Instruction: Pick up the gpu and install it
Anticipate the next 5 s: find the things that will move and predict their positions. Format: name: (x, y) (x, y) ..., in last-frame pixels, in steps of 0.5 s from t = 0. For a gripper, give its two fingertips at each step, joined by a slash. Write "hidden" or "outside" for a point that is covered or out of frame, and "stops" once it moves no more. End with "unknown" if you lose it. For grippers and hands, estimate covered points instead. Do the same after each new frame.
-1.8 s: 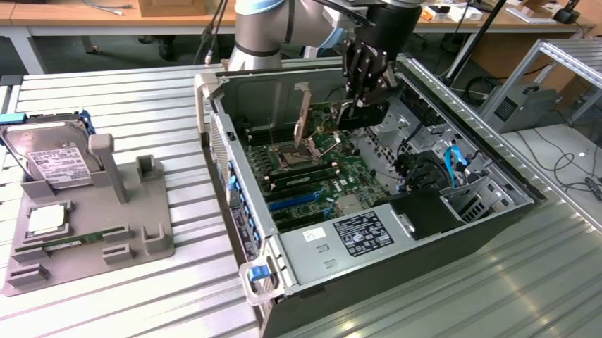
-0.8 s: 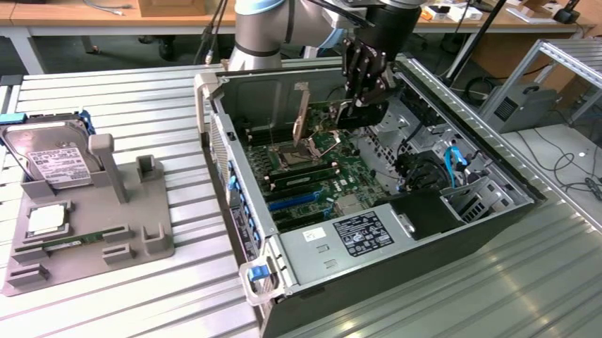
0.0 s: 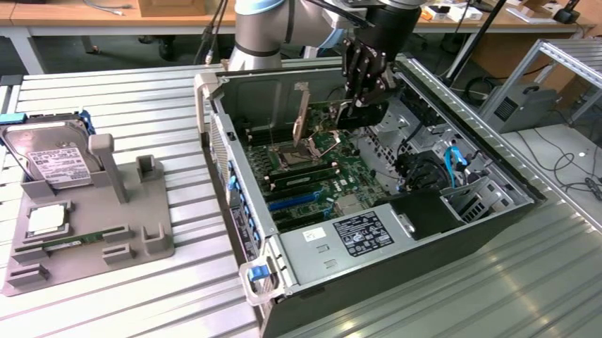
graphics card: (340, 115) (341, 117) (341, 118) (341, 120) (341, 121) (341, 122) (341, 123) (340, 125) stops
gripper: (349, 106)/(353, 113) (349, 107)/(353, 114) (349, 108)/(353, 115) (349, 110)/(354, 117) (349, 111)/(353, 118) (349, 112)/(353, 119) (349, 113)/(353, 120) (348, 115)/(353, 122) stops

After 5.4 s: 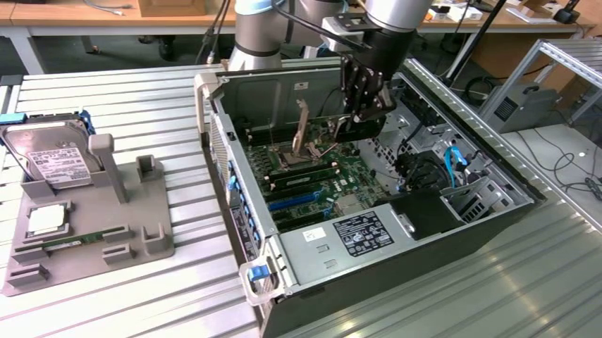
graphics card: (339, 131) (338, 131) (338, 132) (333, 134) (328, 135) (322, 137) (319, 139) (318, 142) (318, 145) stops
gripper: (347, 120)/(351, 127) (347, 121)/(351, 128) (346, 123)/(351, 129) (344, 124)/(348, 131) (337, 126)/(341, 133) (332, 127)/(336, 134) (330, 128)/(333, 135) (326, 131)/(330, 138) (327, 134)/(331, 142) stops

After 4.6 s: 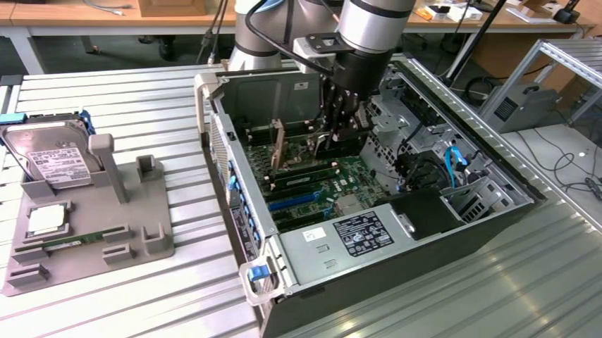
graphics card: (319, 147) (319, 149) (319, 150) (319, 152) (318, 153) (317, 155) (316, 157) (315, 158) stops
gripper: (327, 138)/(331, 145) (327, 139)/(331, 147) (327, 141)/(331, 148) (327, 142)/(331, 149) (326, 143)/(330, 151) (325, 145)/(329, 152) (324, 147)/(328, 154) (324, 148)/(327, 155) stops

